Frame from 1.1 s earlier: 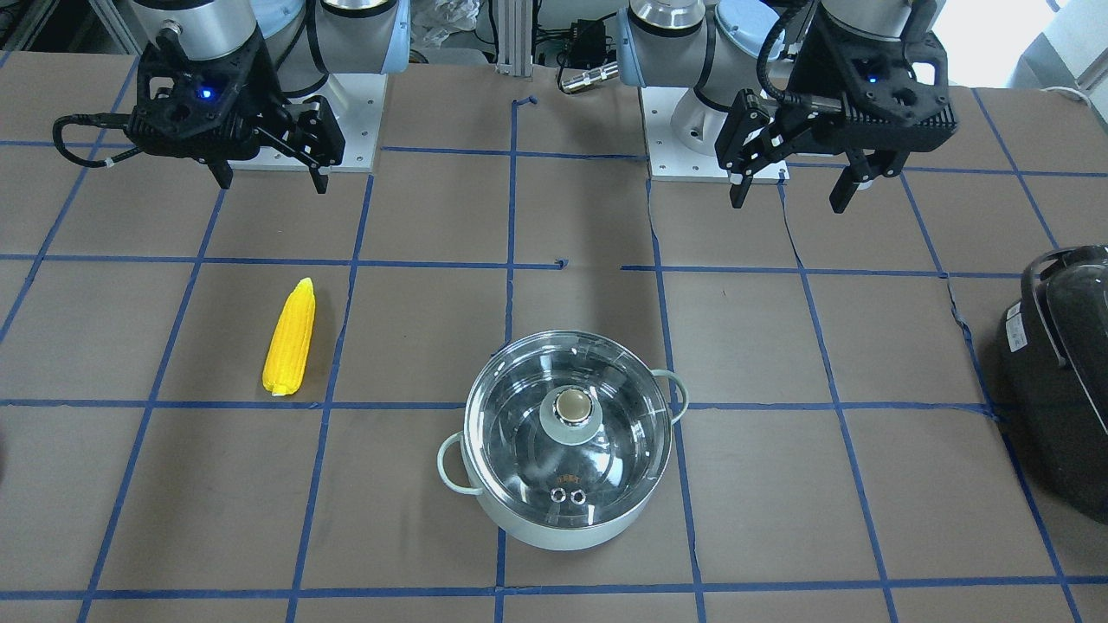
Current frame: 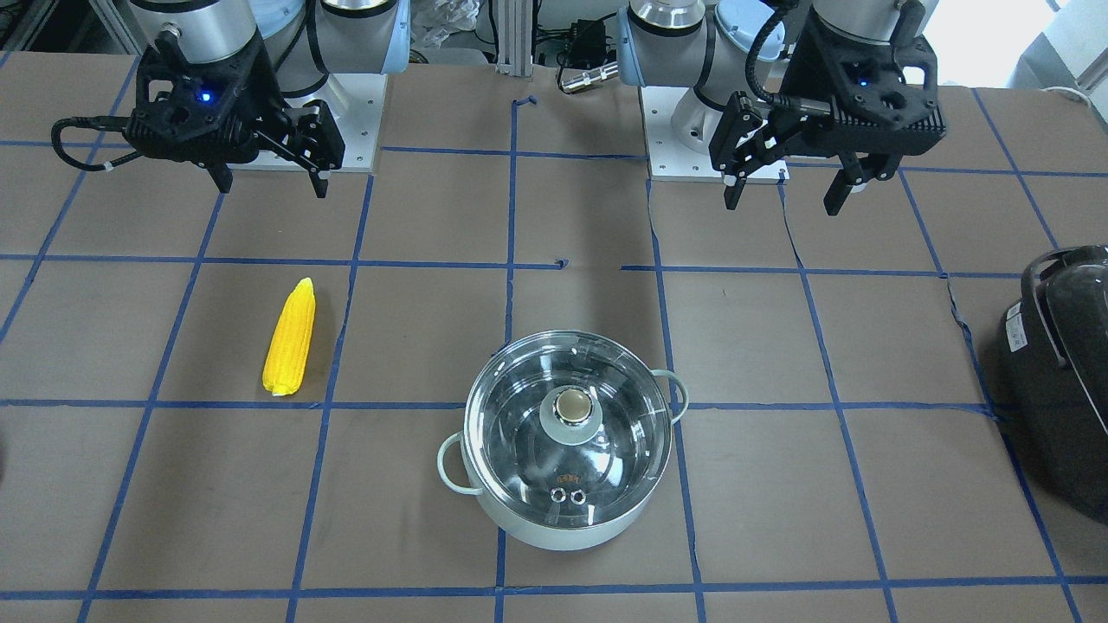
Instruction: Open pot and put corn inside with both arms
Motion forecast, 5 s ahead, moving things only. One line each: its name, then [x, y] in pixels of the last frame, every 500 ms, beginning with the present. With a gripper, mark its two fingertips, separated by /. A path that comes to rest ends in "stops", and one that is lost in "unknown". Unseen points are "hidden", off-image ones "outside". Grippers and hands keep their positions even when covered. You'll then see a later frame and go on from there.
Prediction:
robot's left gripper: [824, 211]/[733, 206] [822, 208]/[731, 205] [820, 202]/[731, 201] [824, 203]/[733, 204] [810, 212]/[719, 211] [772, 286]/[681, 285] [659, 385]/[575, 388] [618, 419]/[539, 425] [607, 419]/[534, 423] [605, 417]/[535, 420] [593, 416]/[548, 418]
robot's right gripper: [319, 192]/[231, 187] [319, 193]/[231, 188] [319, 193]/[231, 188] [319, 193]/[230, 188] [315, 194]/[227, 189] [288, 202]/[200, 194] [271, 225]/[186, 215] [288, 286]/[211, 279] [304, 330]/[238, 326] [310, 338]/[247, 335] [317, 342]/[256, 339]

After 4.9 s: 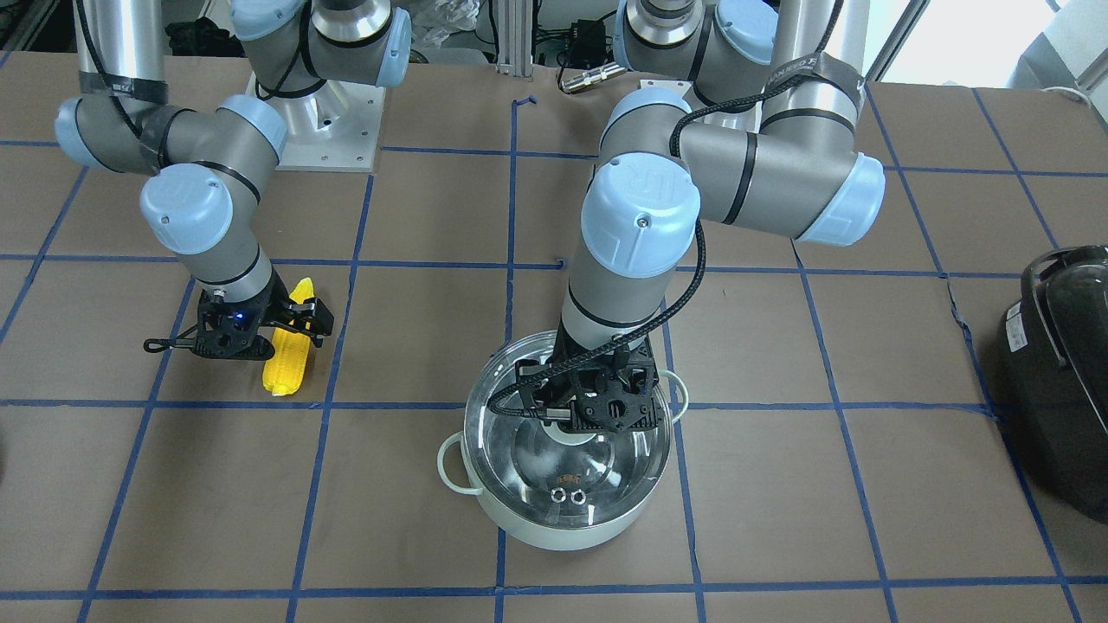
yellow corn cob: [289, 337] [282, 344] [278, 351] [280, 359] [452, 410] [506, 426] [530, 434] [555, 441] stops
glass pot lid: [568, 426] [581, 414] [624, 407] [727, 410] [842, 426] [861, 427] [858, 425] stops
robot's left gripper: [600, 415]/[542, 417] [593, 414]/[551, 416] [665, 387]/[620, 389] [822, 406]/[780, 410] [893, 420]/[857, 424] [882, 418]/[849, 421] [879, 417]/[846, 419] [878, 417]/[846, 418] [881, 418]/[849, 419] [881, 415]/[850, 417] [900, 412]/[847, 416]
robot's right gripper: [316, 341]/[254, 338] [309, 347]/[265, 345] [281, 363]/[256, 361] [331, 370]/[303, 366] [480, 404]/[450, 400] [562, 428]/[534, 427] [583, 425]/[549, 425] [601, 414]/[529, 414] [562, 412]/[480, 409] [364, 357]/[276, 349] [292, 295]/[206, 285]

